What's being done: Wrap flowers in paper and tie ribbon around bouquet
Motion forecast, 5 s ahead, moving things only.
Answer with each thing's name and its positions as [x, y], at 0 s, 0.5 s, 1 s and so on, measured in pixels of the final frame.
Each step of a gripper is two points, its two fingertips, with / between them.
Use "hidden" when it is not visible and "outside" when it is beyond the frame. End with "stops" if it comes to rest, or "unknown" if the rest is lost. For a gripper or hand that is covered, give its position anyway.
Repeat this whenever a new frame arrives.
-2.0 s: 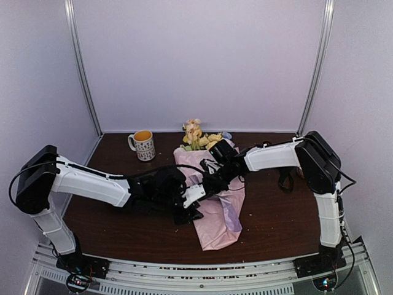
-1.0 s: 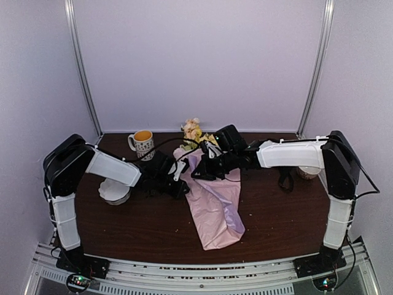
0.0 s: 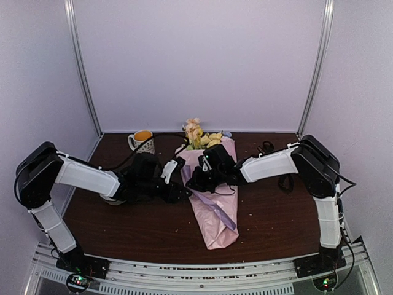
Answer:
robot's left gripper: [185, 190]/[192, 194] [191, 194]/[202, 197] [200, 196]/[202, 196] [200, 196]/[200, 196] [199, 200]/[199, 200] [198, 202]/[198, 202] [198, 205]/[198, 205] [197, 201]/[197, 201] [196, 201]/[196, 201] [189, 200]/[194, 201] [188, 202]/[188, 202]
robot's right gripper: [187, 185]/[187, 185] [188, 183]/[188, 183] [188, 185]/[188, 185] [190, 175]/[200, 176] [220, 219]/[231, 214] [218, 230]/[224, 226] [209, 249]/[210, 247] [201, 268]/[206, 259] [208, 244]/[212, 242] [202, 252]/[205, 249] [202, 252]/[205, 250]

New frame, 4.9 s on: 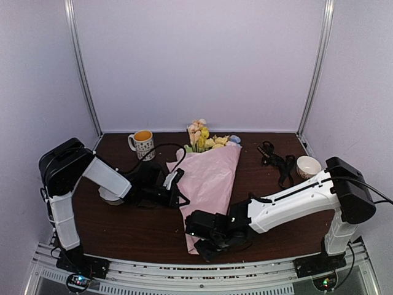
robot's right gripper: [202, 252]/[205, 249] [198, 251]/[201, 248] [200, 252]/[202, 250] [198, 253]/[201, 250] [195, 236]/[200, 233] [200, 249]/[204, 245] [209, 256]/[212, 252] [199, 246]/[201, 244] [199, 265]/[199, 265] [195, 238]/[196, 237] [195, 253]/[196, 252]

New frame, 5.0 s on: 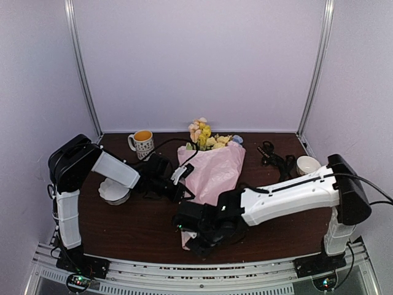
robot's right gripper: [196, 248]/[197, 247] [228, 186]/[240, 188] [232, 177]/[236, 179] [233, 170]/[241, 174] [238, 161]/[239, 161] [259, 149]/[269, 152] [262, 163]/[272, 162] [261, 156]/[271, 155] [264, 159]/[268, 158] [262, 158]/[268, 158] [263, 146]/[271, 153]

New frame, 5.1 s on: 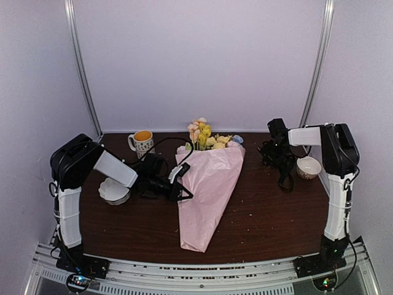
black ribbon with gold lettering: [279, 165] [279, 165] [278, 166] [277, 169] [279, 170] [294, 158] [300, 175] [246, 222] [225, 234] stops
robot's right gripper: [266, 154]/[273, 162] [264, 153]/[268, 162] [262, 160]/[262, 160] [256, 161]/[256, 161] [255, 162]/[255, 162] [327, 73]/[327, 73] [303, 76]/[303, 76] [172, 204]/[186, 190] [218, 198]/[240, 199] [208, 198]/[219, 208] [208, 202]/[209, 202]

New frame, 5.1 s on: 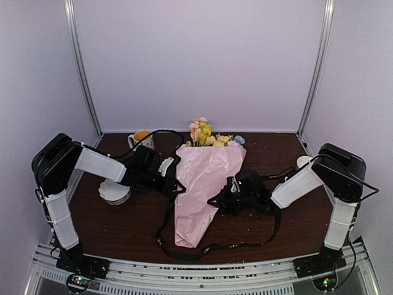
black ribbon with gold lettering: [225, 234] [225, 234] [225, 234] [225, 230] [226, 221] [226, 221] [226, 221] [226, 221] [224, 219] [211, 212] [186, 199]
robot's left gripper: [179, 187]/[185, 190] [157, 197]/[167, 200] [153, 233]/[160, 238] [166, 229]/[166, 229] [162, 182]/[162, 182] [151, 139]/[151, 139] [158, 191]/[172, 199] [160, 210]/[172, 217] [165, 213]/[165, 213] [157, 174]/[157, 174] [136, 131]/[136, 131]
robot's right gripper: [209, 202]/[209, 202] [209, 203]/[210, 203] [209, 202]/[209, 202] [207, 198]/[207, 198] [212, 196]/[213, 196] [219, 202]/[219, 202] stops

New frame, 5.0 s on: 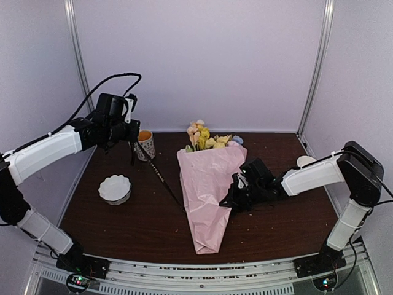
black ribbon with gold lettering: [184, 198] [199, 195] [216, 194] [233, 194] [233, 194] [233, 193] [233, 192] stops
robot's left gripper: [135, 128]/[135, 128] [202, 149]/[202, 149] [196, 189]/[196, 189] stops
robot's right gripper: [221, 204]/[221, 205] [220, 206]/[221, 206] [224, 201]/[233, 205] [259, 165]/[274, 163] [268, 190]/[283, 182] [276, 186]/[289, 180] [278, 185]/[286, 181] [281, 178]/[294, 175] [282, 185]/[291, 183] [286, 177]/[286, 176] [262, 145]/[262, 145]

